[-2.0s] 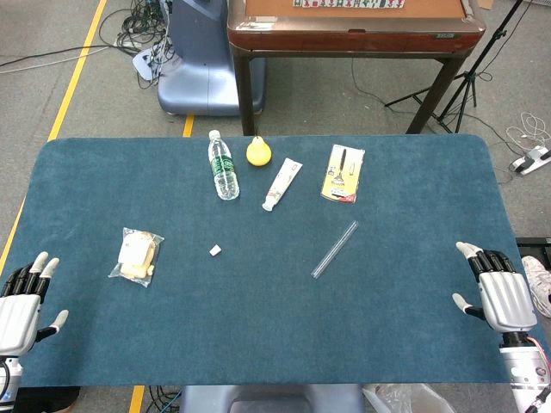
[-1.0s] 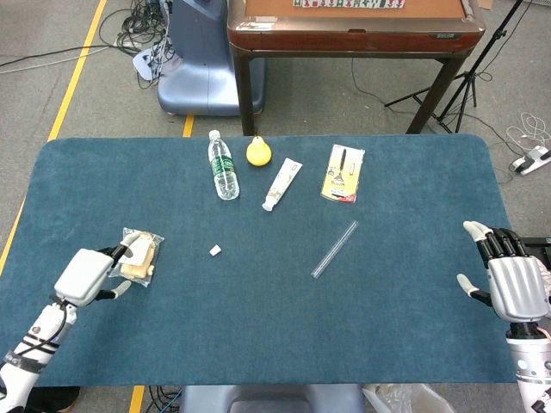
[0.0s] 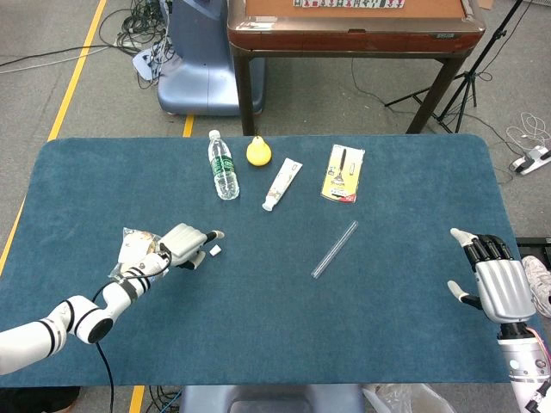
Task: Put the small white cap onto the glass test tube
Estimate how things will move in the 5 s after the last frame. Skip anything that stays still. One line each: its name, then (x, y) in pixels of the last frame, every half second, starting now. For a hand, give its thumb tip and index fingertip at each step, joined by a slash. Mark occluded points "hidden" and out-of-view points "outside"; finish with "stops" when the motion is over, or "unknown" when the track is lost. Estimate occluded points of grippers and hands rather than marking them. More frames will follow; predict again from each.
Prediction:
small white cap: (215, 250) (215, 250) (214, 251) (208, 255) (206, 256) (207, 256) (207, 256) (207, 256) (207, 256) (206, 254) (204, 251)
left robot hand: (204, 253)/(223, 235) (208, 258)/(226, 242) (204, 262)/(222, 248) (192, 265)/(211, 250) (193, 267)/(211, 250) (202, 265)/(216, 246) (205, 261)/(214, 246) (203, 262)/(210, 250) (204, 262)/(209, 252) (205, 260)/(208, 250) (203, 256)/(206, 247)
right robot hand: (449, 282)/(452, 231) (451, 284)/(455, 232) (452, 285)/(455, 232) (449, 283)/(452, 231) (450, 283)/(454, 231) (452, 286)/(457, 233) (454, 287)/(458, 235) (455, 288)/(460, 236) (457, 289)/(462, 237) (457, 289)/(461, 236) (444, 287)/(444, 237)

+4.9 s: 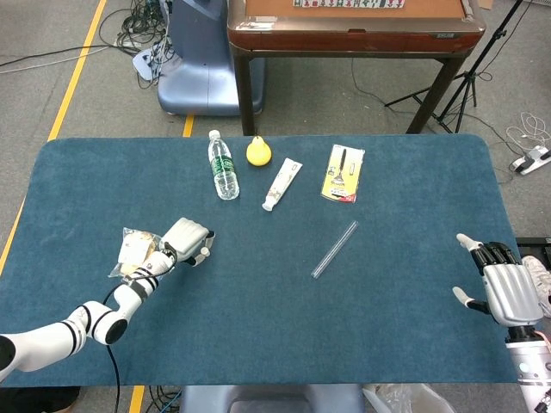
small white cap: (205, 251) (201, 250) (186, 252) (183, 252) (181, 252) (180, 252) (179, 252) (177, 245) (172, 221) (179, 215) (200, 214)
glass test tube: (335, 250) (335, 250) (335, 250) (335, 250) (335, 250) (336, 251) (338, 251) (330, 246) (302, 230) (276, 228) (256, 228)
left robot hand: (204, 256)/(207, 247) (199, 256)/(201, 246) (185, 256)/(188, 248) (182, 257)/(185, 248) (181, 257)/(183, 248) (180, 257)/(182, 248) (179, 257)/(181, 248) (176, 250)/(179, 240) (170, 227)/(173, 215) (178, 221)/(181, 209) (197, 220)/(201, 208)
right robot hand: (455, 288)/(458, 236) (404, 281)/(388, 241) (362, 274)/(345, 250) (345, 268)/(330, 250) (338, 267)/(325, 252) (335, 264)/(325, 253) (335, 262)/(328, 255) (324, 258)/(319, 250) (289, 242)/(286, 233) (260, 235)/(258, 225) (242, 233)/(241, 222)

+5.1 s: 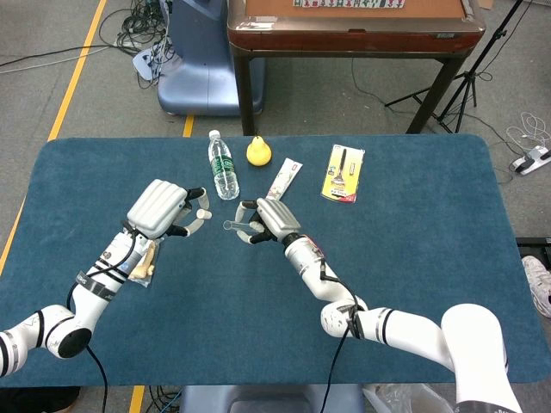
small white cap: (204, 214) (215, 216) (220, 217) (220, 217) (221, 219) (230, 221) (251, 223) (251, 235) (234, 247) (231, 256) (232, 256)
glass test tube: (252, 228) (248, 226) (246, 225) (246, 226) (246, 226) (254, 226) (275, 226) (279, 236) (266, 243) stops
left robot hand: (201, 220)/(206, 208) (212, 222)/(216, 210) (217, 222)/(221, 211) (217, 223)/(221, 211) (218, 225)/(223, 213) (214, 225)/(222, 206) (204, 223)/(218, 186) (198, 225)/(213, 184) (195, 228)/(210, 188) (194, 233)/(210, 193) (188, 234)/(202, 194)
right robot hand: (238, 232)/(238, 221) (234, 228)/(234, 217) (232, 226)/(232, 216) (231, 227)/(232, 216) (231, 228)/(232, 217) (239, 228)/(239, 218) (259, 230)/(258, 220) (267, 241)/(265, 231) (256, 249)/(254, 240) (254, 255)/(253, 247) (263, 254)/(258, 238)

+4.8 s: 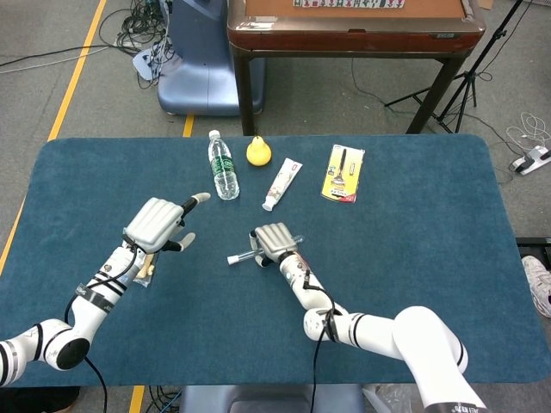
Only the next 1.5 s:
left robot hand: (194, 235)/(209, 195) (178, 232)/(190, 193) (132, 244)/(141, 208) (96, 253)/(101, 219)
right robot hand: (257, 257)/(255, 249) (272, 249)/(263, 222) (347, 247)/(342, 230) (406, 245)/(405, 236)

